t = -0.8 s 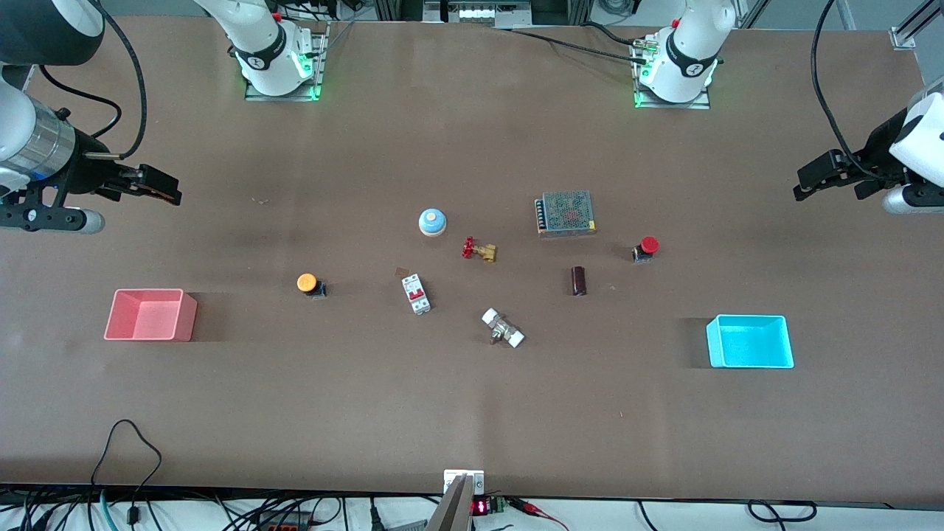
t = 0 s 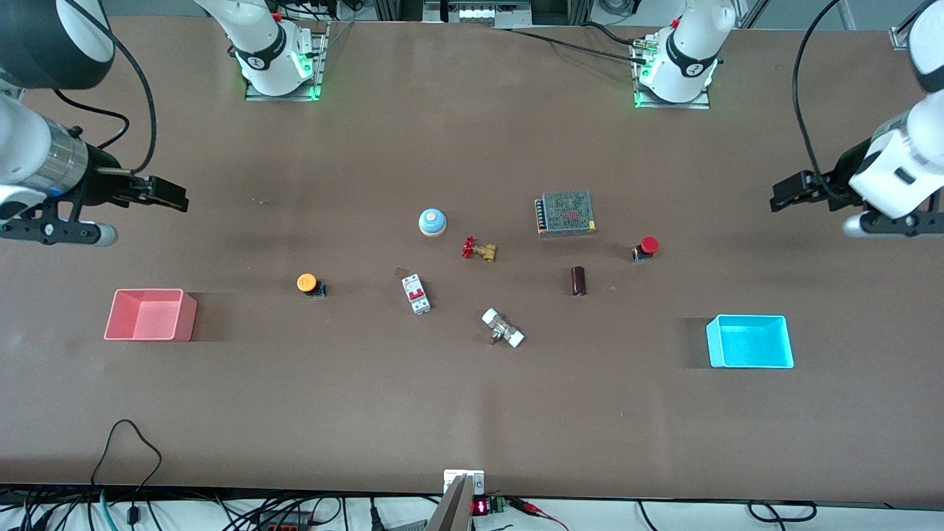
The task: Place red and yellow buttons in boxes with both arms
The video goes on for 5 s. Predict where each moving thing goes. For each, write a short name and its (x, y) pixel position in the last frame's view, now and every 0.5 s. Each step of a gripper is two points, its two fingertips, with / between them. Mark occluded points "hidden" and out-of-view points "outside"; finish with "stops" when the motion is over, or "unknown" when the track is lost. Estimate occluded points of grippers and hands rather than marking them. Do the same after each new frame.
yellow push button: (311, 285) (311, 285) (311, 285) (311, 285) (311, 285) (311, 285) (311, 285) (311, 285) (311, 285) (303, 286) (238, 278)
red push button: (646, 249) (646, 249) (646, 249) (646, 249) (646, 249) (646, 249) hidden (665, 263) (725, 276) (770, 303) (772, 323)
robot's left gripper: (773, 207)/(826, 207) (720, 237)/(768, 240) (669, 242)/(713, 247) (640, 251)/(679, 249) (635, 253)/(672, 248) (625, 251)/(661, 246) (626, 250)/(652, 246) (634, 256)/(651, 255) (715, 274)/(734, 273) (750, 304)/(770, 304) (756, 323)/(775, 324)
robot's right gripper: (130, 203)/(182, 206) (184, 258)/(229, 260) (232, 266)/(276, 267) (268, 272)/(310, 275) (281, 284)/(321, 284) (287, 289)/(326, 288) (292, 288)/(330, 287) (297, 289)/(328, 288) (305, 290)/(323, 289) (306, 291)/(321, 290) (224, 275)/(241, 273)

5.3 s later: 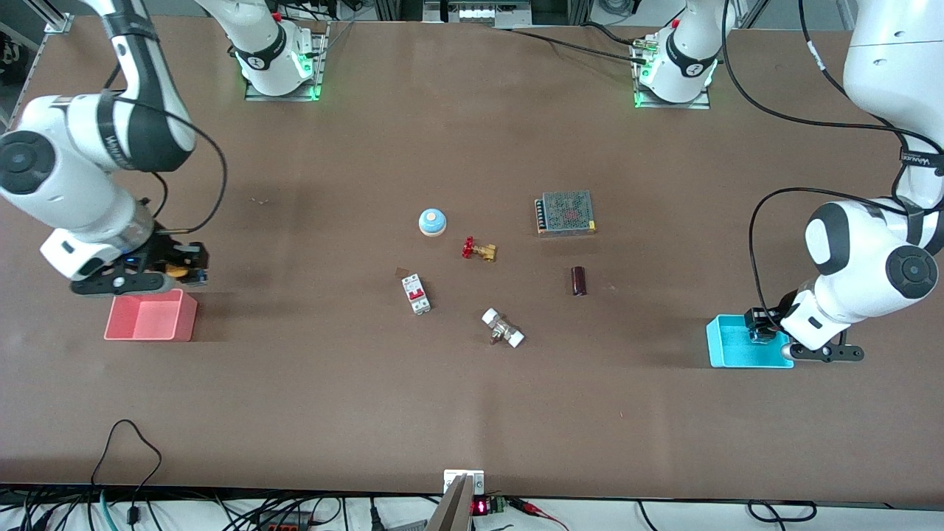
yellow push button: (183, 271) (122, 284) (128, 297) (135, 310) (141, 314) (147, 313) (153, 313) stops
red push button: (767, 329) (757, 332) (752, 331) stops
robot's left gripper: (749, 327)/(768, 328) (741, 332)/(759, 332) (734, 329)/(752, 330) (727, 329)/(765, 330) (743, 331)/(789, 335) (766, 272)/(822, 276) (794, 233)/(851, 232) (795, 230)/(850, 227) (806, 216)/(864, 214) (808, 214)/(865, 211) (809, 209)/(867, 207)
robot's right gripper: (179, 275)/(198, 273) (121, 287)/(140, 285) (111, 316)/(129, 313) (125, 319)/(142, 317) (149, 317)/(165, 315) (151, 318)/(167, 315) (151, 318)/(171, 315) (141, 319)/(175, 314) (108, 306)/(153, 299) (91, 246)/(144, 239) (109, 217)/(166, 211)

